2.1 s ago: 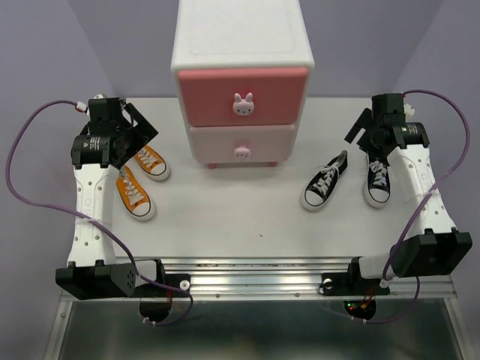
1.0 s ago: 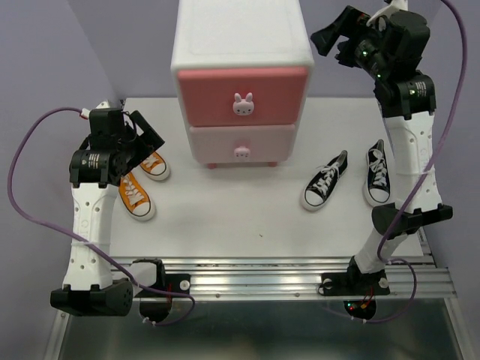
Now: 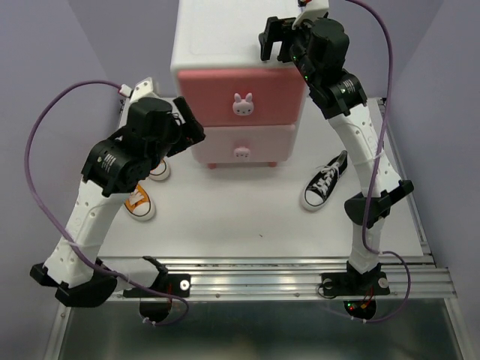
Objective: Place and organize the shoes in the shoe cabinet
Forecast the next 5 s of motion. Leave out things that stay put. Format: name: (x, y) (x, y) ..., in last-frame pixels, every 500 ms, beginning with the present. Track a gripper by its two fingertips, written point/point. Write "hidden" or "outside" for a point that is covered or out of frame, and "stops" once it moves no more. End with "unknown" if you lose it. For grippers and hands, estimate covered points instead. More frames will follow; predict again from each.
dark pink drawer with bunny knob: (243, 97) (243, 97) (243, 97) (243, 97) (242, 103) (240, 112) (239, 124) stops
robot's left gripper: (173, 139)/(202, 126) (220, 129)/(251, 118) (220, 107)/(251, 97) (229, 109)/(259, 104) (235, 109)/(256, 106) (231, 138)/(253, 135) (233, 173)/(255, 168) (242, 201)/(242, 201) (246, 163)/(255, 160) (206, 72)/(240, 51) (136, 59)/(162, 33)
robot's right gripper: (258, 37)/(290, 31) (257, 40)/(289, 33) (256, 41)/(288, 34) (257, 42)/(288, 35) (257, 43)/(289, 36) (255, 45)/(287, 37) (255, 44)/(287, 37) (256, 44)/(287, 37) (256, 42)/(287, 36) (269, 35)/(302, 34) (326, 20)/(357, 30)

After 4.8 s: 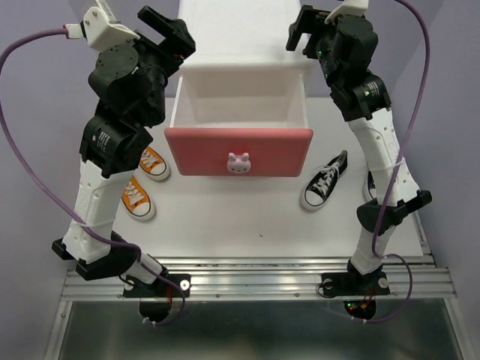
black sneaker with white laces: (323, 183) (323, 183) (323, 183) (323, 183) (325, 175) (340, 127) (345, 39) (283, 12) (220, 47) (208, 75) (210, 95)
robot's left gripper: (152, 46)/(181, 20) (129, 95)/(152, 69) (135, 145)/(156, 121) (142, 168)/(163, 145) (141, 176)/(162, 153) (142, 173)/(163, 151) (144, 170)/(167, 149) (145, 167)/(167, 147) (147, 172)/(168, 150) (147, 174)/(168, 152) (147, 177)/(168, 155)
robot's right gripper: (294, 23)/(328, 28) (341, 46)/(370, 59) (325, 148)/(351, 159) (315, 165)/(339, 175) (327, 172)/(330, 174) (343, 118)/(346, 119) (382, 8)/(385, 10) outside (230, 38)/(232, 37) (216, 80)/(217, 78) (219, 96)/(221, 95)

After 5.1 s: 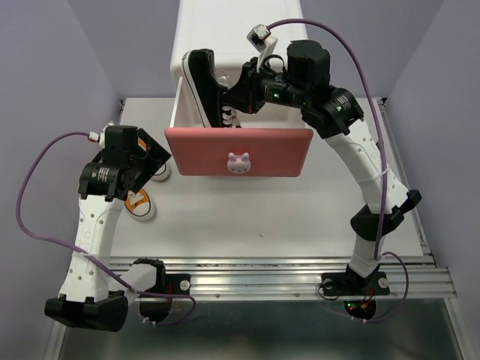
dark pink drawer with bunny knob: (239, 126) (239, 126) (239, 126) (240, 126) (243, 125) (247, 125) stops
black sneaker with white laces: (210, 97) (210, 105) (211, 107) (214, 108) (226, 108) (238, 109) (240, 106) (229, 103) (222, 101) (221, 103) (224, 107)
robot's left gripper: (147, 177)/(168, 155) (148, 180)/(169, 159) (148, 183)/(169, 162) (148, 183)/(169, 161) (149, 183)/(169, 162) (150, 183)/(171, 162) (151, 183)/(171, 161) (151, 185)/(171, 163) (150, 187)/(170, 165) stops
robot's right gripper: (218, 98)/(220, 97) (219, 108)/(220, 107) (221, 111)/(222, 110) (220, 109)/(221, 108) (221, 107)/(223, 106) (234, 104)/(236, 103) (242, 94)/(244, 93) (231, 89)/(233, 89) (226, 85)/(228, 86) (222, 96)/(224, 97) (224, 99)/(227, 100)

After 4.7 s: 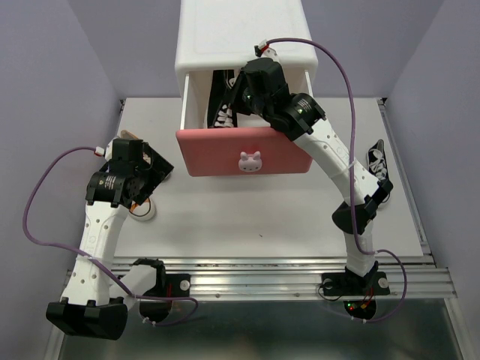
black sneaker with white laces: (377, 176) (377, 176) (377, 176) (377, 176) (377, 176) (377, 176) (377, 176) (377, 176) (374, 171) (384, 113) (366, 26)
robot's right gripper: (223, 97)/(225, 98) (223, 101)/(228, 102) (218, 97)/(221, 97) (202, 92)/(229, 87) (252, 42)/(286, 40) (379, 53)/(405, 71) (375, 146)/(400, 155) (369, 160)/(393, 166) (376, 167)/(376, 167) (386, 108)/(387, 109) outside

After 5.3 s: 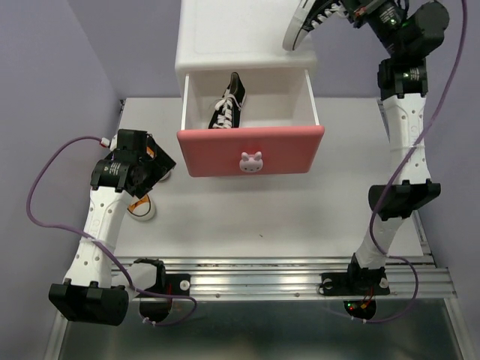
black sneaker with white laces: (312, 7) (257, 52) (246, 86) (229, 106) (223, 106) (222, 106) (223, 105) (231, 104) (252, 107) (249, 104) (249, 103)
robot's right gripper: outside (255, 42)/(255, 42) (244, 84)/(244, 83) (229, 112)/(230, 111) (226, 109)/(226, 108) (225, 106)/(225, 106) (225, 105)/(226, 105) (232, 102)/(233, 102) (264, 94)/(265, 94) (254, 92)/(258, 92) (253, 91)/(255, 91)

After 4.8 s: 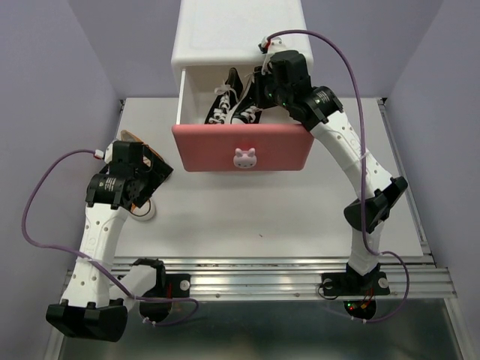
dark pink drawer with bunny knob: (244, 121) (244, 121) (242, 121) (243, 126) (242, 126) (241, 123) (247, 129) (243, 133) (241, 134) stops
black sneaker with white laces: (223, 105) (223, 105) (222, 106) (224, 109) (223, 110) (221, 108) (227, 112) (227, 114) stops
black sneaker with white laces: (248, 103) (250, 103) (249, 104) (249, 108) (247, 109) (244, 106) (252, 111) (253, 114) stops
white shoe cabinet: (243, 75) (243, 75) (242, 75) (244, 78) (243, 78) (239, 76) (248, 79) stops
robot's left gripper: (150, 193)/(170, 171) (150, 192)/(170, 171) (150, 194)/(170, 173) (151, 194)/(171, 173) (152, 193)/(172, 172) (153, 192)/(173, 171) (154, 193)/(174, 172) (156, 196)/(176, 176) (155, 198)/(175, 177) (154, 198)/(174, 177) (134, 178)/(154, 154)
robot's right gripper: (252, 92)/(254, 92) (256, 94)/(260, 93) (235, 99)/(258, 90) (234, 97)/(256, 92) (234, 95)/(255, 92) (226, 82)/(246, 81) (242, 99)/(266, 95) (242, 118)/(263, 109) (243, 144)/(259, 131) (233, 122)/(251, 104) (234, 41)/(269, 27)

